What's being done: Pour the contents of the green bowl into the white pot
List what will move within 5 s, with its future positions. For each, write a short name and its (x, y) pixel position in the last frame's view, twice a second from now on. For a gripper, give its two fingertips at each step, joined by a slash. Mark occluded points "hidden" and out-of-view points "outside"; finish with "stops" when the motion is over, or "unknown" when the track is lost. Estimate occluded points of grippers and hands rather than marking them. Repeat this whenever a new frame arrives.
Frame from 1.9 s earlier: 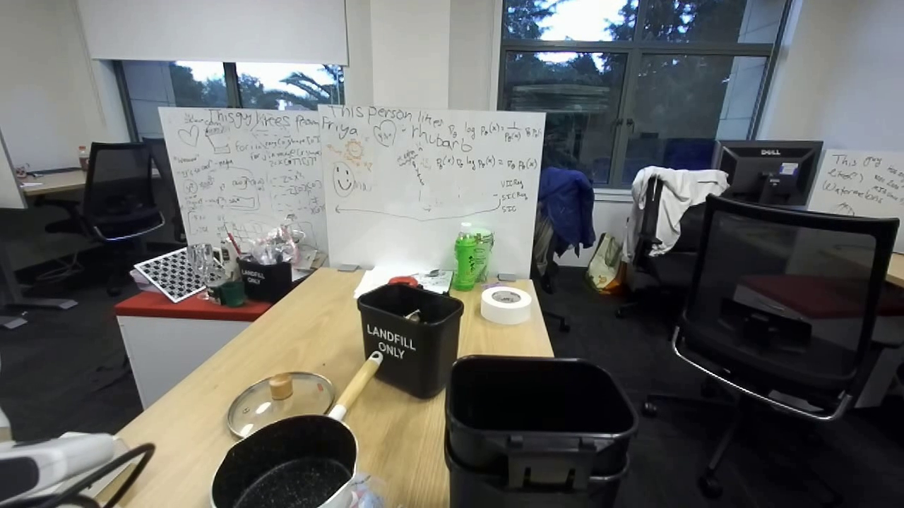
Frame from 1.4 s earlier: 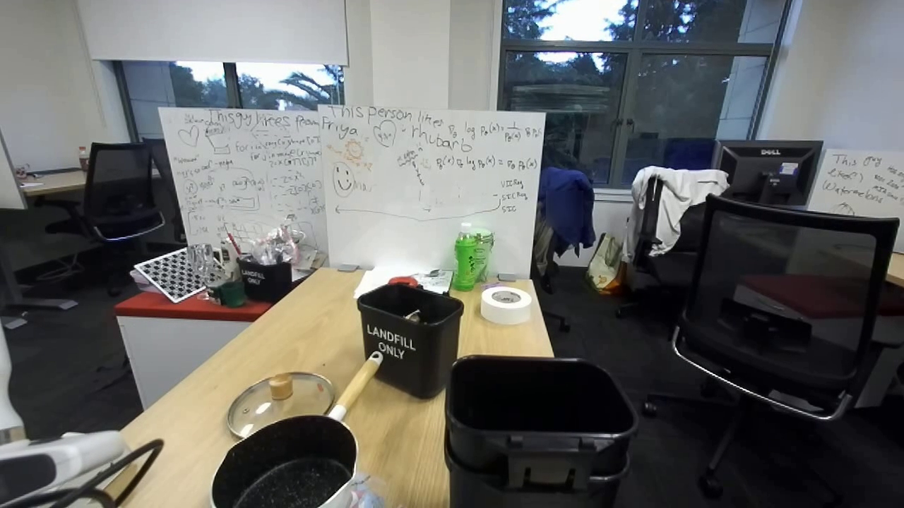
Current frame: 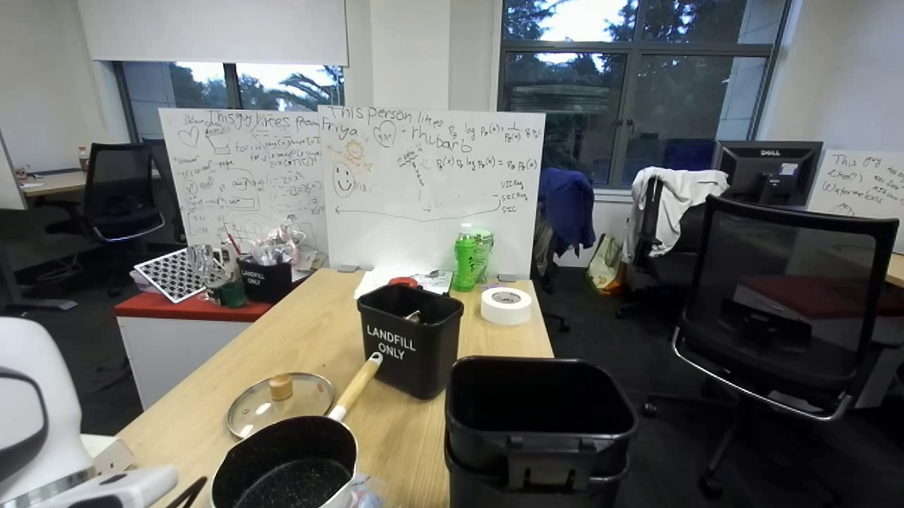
green bowl: hidden hidden hidden hidden hidden (121, 502) (116, 494) (128, 397) (171, 371) (180, 366) (183, 363)
beige snack pieces: hidden hidden hidden hidden hidden hidden (123, 507) (147, 421) (178, 396) (185, 391) (189, 387)
black robot gripper: outside outside outside outside outside outside outside (88, 401)/(79, 406) (127, 380)/(120, 385) (137, 372)/(130, 378) (142, 368)/(135, 373)

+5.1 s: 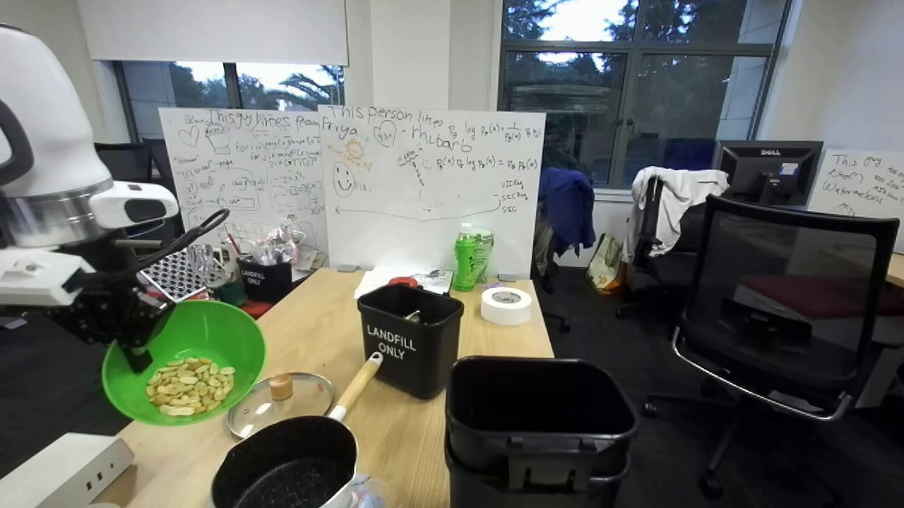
green bowl: (184, 363) (227, 358) (236, 377) (237, 377) (237, 374) (245, 365) (263, 365) (284, 368) (281, 361) (280, 361) (268, 362)
beige snack pieces: (189, 387) (233, 382) (243, 398) (244, 397) (243, 394) (252, 382) (268, 386) (287, 388) (282, 384) (281, 386) (267, 389)
black robot gripper: (143, 367)/(136, 373) (192, 353)/(185, 359) (206, 365)/(199, 368) (209, 360)/(203, 363) (210, 354)/(205, 357) (224, 340)/(218, 344) (247, 337)/(241, 342) (272, 339)/(267, 341) stops

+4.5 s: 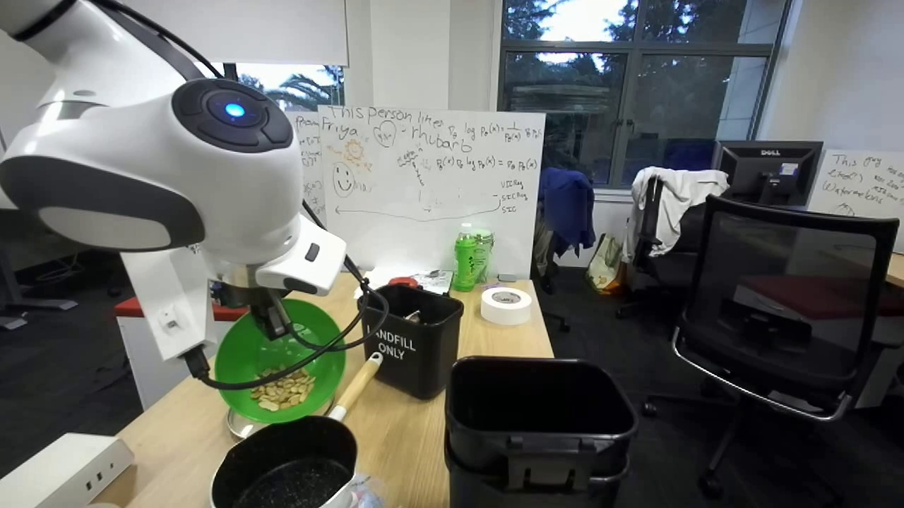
green bowl: (280, 361) (267, 362) (255, 363) (251, 362) (256, 355) (261, 351) (269, 355) (277, 358) (274, 360) (270, 362) (265, 364)
beige snack pieces: (281, 387) (265, 389) (250, 391) (245, 394) (251, 391) (258, 389) (267, 394) (275, 398) (277, 411) (278, 425) (278, 440)
black robot gripper: (277, 333)/(271, 336) (270, 334)/(264, 336) (262, 335)/(257, 337) (264, 336)/(259, 337) (273, 333)/(267, 332) (279, 333)/(273, 331) (286, 338)/(281, 335) (294, 343)/(288, 339) (294, 348)/(289, 344) (293, 353)/(289, 348) (292, 358)/(288, 352)

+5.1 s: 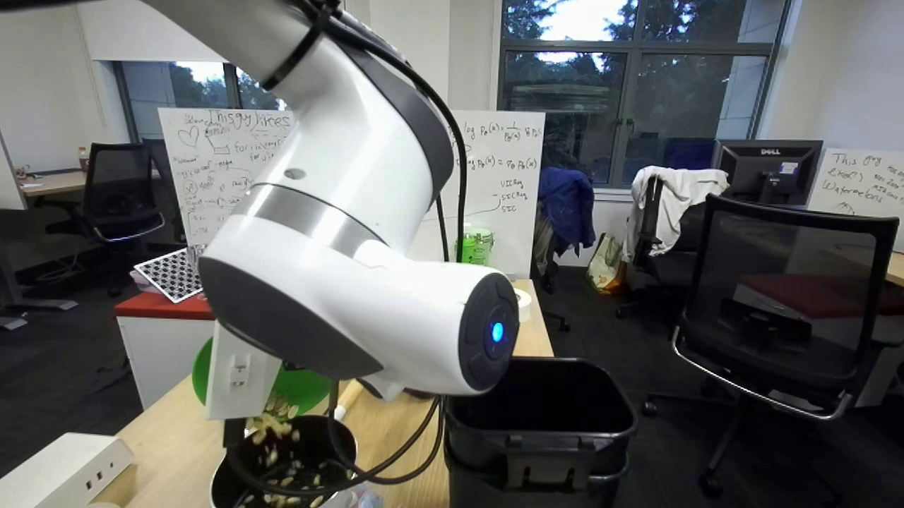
green bowl: (264, 364) (256, 356) (249, 353) (243, 356) (222, 371) (176, 416) (188, 461) (266, 502) hidden hidden hidden
beige snack pieces: (278, 442) (284, 469) (288, 486) (290, 486) (291, 487) (291, 487) (291, 487) hidden (291, 487) stops
black robot gripper: (292, 358)/(288, 353) (290, 355)/(286, 348) (286, 354)/(284, 347) (282, 356)/(279, 349) (259, 363)/(255, 357) (224, 382)/(218, 380) (220, 419)/(213, 420) (252, 502)/(244, 502) outside outside outside

